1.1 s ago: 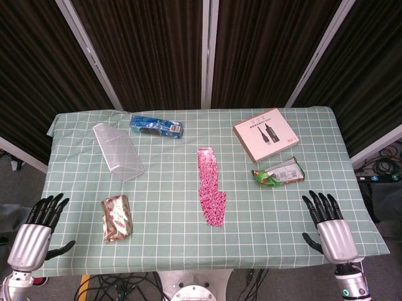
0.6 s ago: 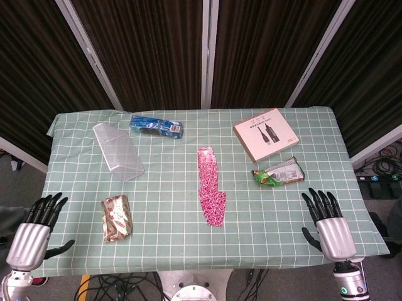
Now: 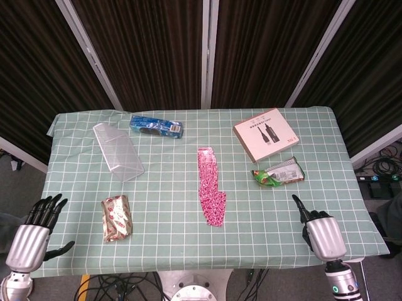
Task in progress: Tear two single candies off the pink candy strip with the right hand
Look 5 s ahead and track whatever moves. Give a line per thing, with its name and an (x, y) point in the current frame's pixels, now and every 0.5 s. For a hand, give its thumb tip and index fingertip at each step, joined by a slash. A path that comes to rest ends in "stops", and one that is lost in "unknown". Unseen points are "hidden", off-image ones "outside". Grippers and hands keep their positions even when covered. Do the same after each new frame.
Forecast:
pink patterned candy packet: (215, 214) (215, 214) (215, 214) (215, 214) (214, 214) (214, 214) (219, 214) (233, 214) (250, 215) (256, 217) (256, 217)
left robot hand: (74, 242)/(67, 199) (72, 241)/(65, 199) (70, 241)/(62, 198) (68, 240)/(59, 197) (65, 240)/(56, 196) (65, 240)/(55, 196) (65, 240)/(56, 197) (67, 241)/(58, 198) (68, 241)/(60, 198) (66, 241)/(57, 197) (62, 241)/(53, 197)
right robot hand: (305, 231)/(293, 195) (271, 235)/(256, 208) (245, 232)/(232, 211) (230, 226)/(221, 208) (227, 225)/(218, 208) (224, 223)/(214, 204) (231, 224)/(222, 206) (244, 224)/(235, 205) (259, 225)/(251, 206) (253, 224)/(244, 204) (235, 223)/(226, 202)

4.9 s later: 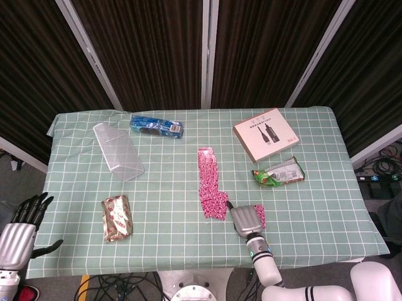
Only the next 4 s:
pink patterned candy packet: (219, 208) (215, 210) (215, 210) (213, 217) (204, 221) (192, 222) (183, 223) stops
left robot hand: (62, 241)/(53, 197) (62, 241)/(53, 197) (62, 241)/(51, 197) (62, 241)/(52, 197) (60, 240)/(49, 196) (54, 239)/(42, 195) (50, 239)/(36, 194) (50, 239)/(36, 194) (57, 239)/(45, 195)
right robot hand: (236, 223)/(227, 202) (232, 224)/(223, 204) (230, 224)/(220, 205) (228, 230)/(218, 211) (219, 234)/(209, 215) (207, 234)/(197, 216) (197, 235)/(187, 217) (194, 231)/(183, 213) (242, 204)/(229, 176)

